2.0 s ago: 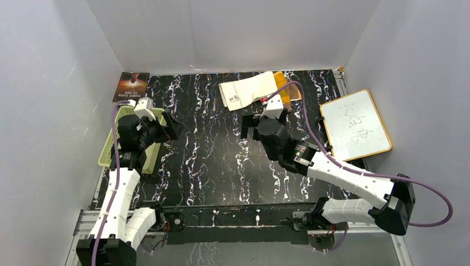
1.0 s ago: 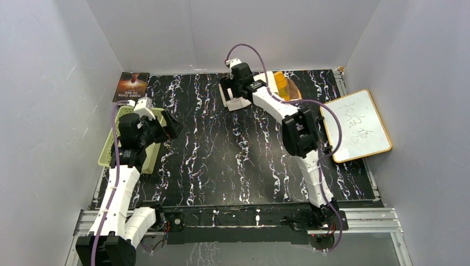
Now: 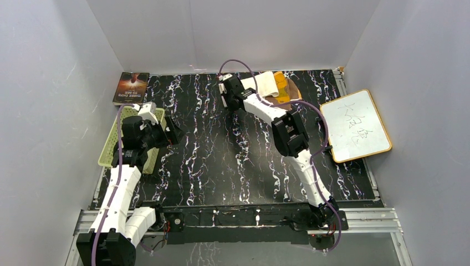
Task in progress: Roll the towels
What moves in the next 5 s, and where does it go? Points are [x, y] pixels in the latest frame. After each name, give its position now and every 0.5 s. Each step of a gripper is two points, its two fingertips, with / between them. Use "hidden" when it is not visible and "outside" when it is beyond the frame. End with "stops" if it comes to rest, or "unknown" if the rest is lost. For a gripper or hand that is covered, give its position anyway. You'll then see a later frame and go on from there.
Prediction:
white towel: [248, 90] [188, 97] [186, 118] [203, 125] [197, 107] [223, 101] [249, 151] stops
robot's left gripper: [167, 135]/[185, 132] [163, 117]/[181, 116] [167, 111]/[183, 112] [174, 116]/[189, 115] [160, 126]/[178, 120] [154, 117]/[173, 110] [165, 127]/[183, 122] [192, 146]/[209, 144] [194, 155]/[209, 154] [199, 155]/[208, 155] [211, 156]/[218, 155]
robot's right gripper: [232, 108]/[233, 107] [170, 73]/[172, 72] [233, 76]/[234, 75] [262, 94]/[263, 94] [229, 64]/[230, 63] [255, 21]/[256, 20] [299, 102]/[321, 110] [286, 124]/[303, 130] [254, 160]/[271, 153] [257, 154]/[271, 148] [259, 151]/[271, 146]

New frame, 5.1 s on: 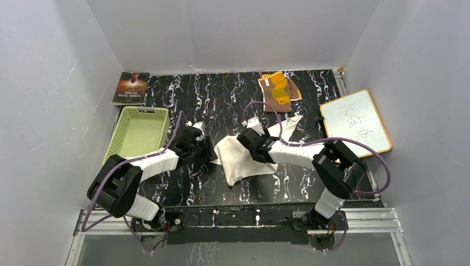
white towel: [249, 154] [252, 152] [223, 129] [224, 131] [229, 155] [234, 173] [236, 170] [236, 170] [237, 165] [240, 153] [239, 151]
robot's left gripper: [209, 160]/[216, 158] [216, 160]/[216, 160] [161, 111]/[161, 110] [132, 101]/[133, 101] [136, 142]/[136, 142] [169, 142]/[170, 142] [169, 105]/[179, 100] [173, 131]/[183, 127] [186, 145]/[186, 145] [188, 129]/[188, 129] [179, 117]/[185, 114]
robot's right gripper: [260, 150]/[270, 146] [268, 146]/[269, 145] [283, 107]/[284, 107] [307, 96]/[308, 96] [308, 124]/[309, 124] [290, 129]/[292, 130] [278, 106]/[294, 113] [285, 127]/[299, 132] [285, 134]/[286, 134] [294, 123]/[295, 124] [303, 112]/[310, 116]

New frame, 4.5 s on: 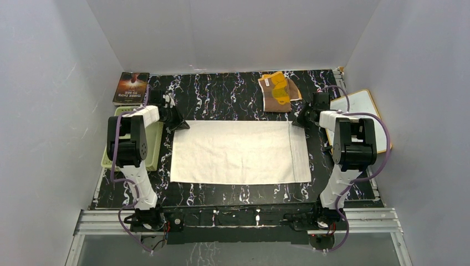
white towel: [240, 152] [239, 151] [239, 151] [240, 150] [243, 148] [245, 148] [245, 148] [245, 148] [244, 142] [243, 135] [242, 131]
robot's left gripper: [188, 127]/[188, 127] [179, 117]/[185, 114] [175, 117]/[181, 115] [175, 118]/[181, 115] [174, 117]/[180, 114] [180, 116]/[191, 113] [182, 116]/[194, 115] [191, 116]/[192, 116] [170, 113]/[170, 113] [173, 97]/[174, 97] [178, 115]/[178, 115]
robot's right gripper: [294, 123]/[295, 124] [304, 113]/[311, 116] [297, 120]/[307, 122] [295, 122]/[303, 123] [304, 121]/[306, 122] [304, 121]/[305, 122] [303, 121]/[304, 122] [302, 122]/[303, 122] [289, 110]/[290, 111] [296, 90]/[297, 91] [305, 105]/[306, 105]

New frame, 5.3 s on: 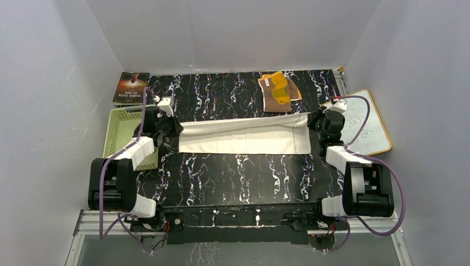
white towel: [245, 136] [246, 140] [246, 140] [246, 139] [247, 139] [248, 139] [249, 139] [249, 139] [236, 138] [214, 130] [225, 132]
robot's left gripper: [182, 128]/[183, 128] [182, 136]/[183, 136] [166, 118]/[184, 116] [190, 131]/[190, 130] [192, 140]/[192, 140] [181, 138]/[183, 137] [174, 137]/[182, 133] [184, 137]/[191, 133] [181, 137]/[181, 137] [163, 113]/[164, 113] [218, 126]/[219, 126]
robot's right gripper: [311, 114]/[312, 114] [314, 128]/[316, 129] [320, 117]/[335, 127] [281, 124]/[286, 126] [296, 136]/[300, 139] [306, 131]/[310, 136] [297, 126]/[303, 131] [294, 126]/[300, 131] [293, 125]/[299, 130] [284, 123]/[294, 129] [286, 126]/[297, 133]

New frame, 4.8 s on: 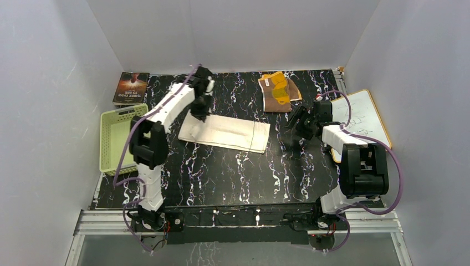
white towel: [222, 132] [231, 132] [234, 132] [235, 132] [237, 132] [237, 132] [237, 133] [236, 134] [236, 134] [231, 126] [228, 125]
robot's left gripper: [203, 121]/[203, 121] [229, 122]/[230, 122] [240, 121]/[240, 121] [245, 122]/[246, 122] [248, 119]/[249, 119] [246, 122]/[257, 120] [215, 102]/[218, 101] [220, 127]/[222, 126] [217, 146]/[217, 146] [230, 146]/[231, 146] [193, 108]/[209, 102]
robot's right gripper: [285, 126]/[296, 133] [287, 125]/[298, 132] [287, 125]/[298, 132] [286, 127]/[298, 134] [286, 128]/[298, 135] [286, 130]/[297, 136] [253, 108]/[262, 110] [242, 129]/[249, 131] [243, 125]/[250, 126] [218, 113]/[227, 112] [228, 125]/[241, 108]

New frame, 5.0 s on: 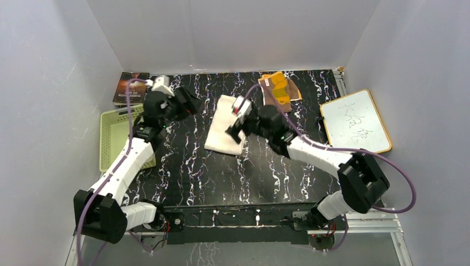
white towel: [228, 125] [228, 125] [229, 125] [230, 127] [227, 141] stops
robot's left gripper: [187, 108]/[204, 101] [184, 136]/[197, 126] [181, 139]/[194, 129] [179, 140]/[192, 130] [182, 141]/[193, 132] [186, 141]/[196, 134] [188, 140]/[197, 133] [212, 147]/[212, 147] [214, 156]/[214, 155] stops
robot's right gripper: [225, 131]/[238, 112] [229, 163]/[231, 144] [221, 154]/[223, 142] [224, 153]/[224, 151] [223, 169]/[223, 167] [220, 166]/[220, 166] [219, 159]/[219, 159] [224, 160]/[224, 160] [224, 160]/[224, 160] [225, 155]/[226, 155] [218, 160]/[218, 159]

